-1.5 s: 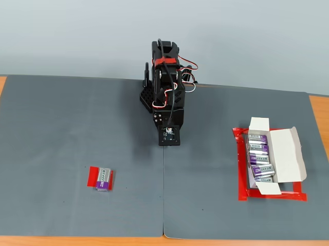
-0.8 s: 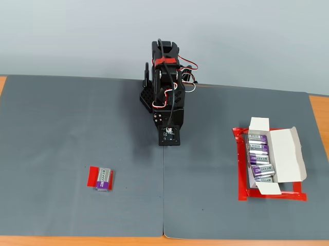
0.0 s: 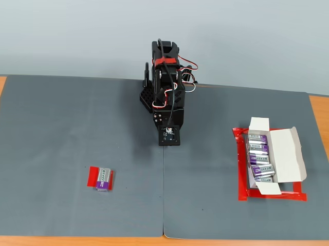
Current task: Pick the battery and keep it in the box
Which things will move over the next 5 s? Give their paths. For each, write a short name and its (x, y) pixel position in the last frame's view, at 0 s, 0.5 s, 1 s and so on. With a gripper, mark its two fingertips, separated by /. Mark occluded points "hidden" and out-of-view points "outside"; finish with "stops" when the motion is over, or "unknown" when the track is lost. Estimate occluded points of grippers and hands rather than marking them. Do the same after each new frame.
gripper: (163, 147)/(163, 147) (163, 147)/(163, 147) (163, 146)/(163, 146) (155, 146)/(155, 146) (128, 147)/(128, 147) (104, 166)/(104, 166) (101, 174)/(101, 174) (102, 176)/(107, 165) (104, 181)/(110, 169) (105, 182)/(111, 169) (105, 182)/(108, 174)

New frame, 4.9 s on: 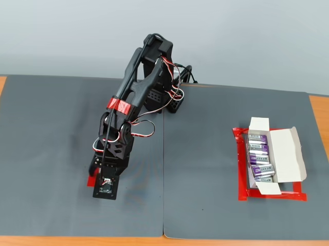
purple and silver 9V battery: hidden hidden hidden hidden (130, 174) (191, 175) (217, 164) (244, 152) (265, 144) (263, 150) (261, 153)
gripper: (105, 182)/(110, 172) (105, 182)/(107, 176) (103, 182)/(106, 176) (97, 179)/(100, 174) (124, 175)/(126, 172) (199, 178)/(196, 175) (251, 158)/(245, 157) (270, 143)/(262, 143) (265, 146)/(258, 145) (269, 147)/(261, 146) (269, 146)/(255, 146)

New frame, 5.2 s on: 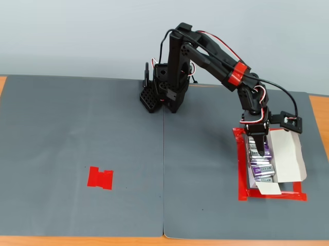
gripper: (268, 148)/(256, 147) (261, 156)/(261, 156) (218, 152)/(218, 152) (173, 145)/(173, 145) (159, 154)/(159, 154) (162, 156)/(162, 156) (165, 148)/(165, 148) stops

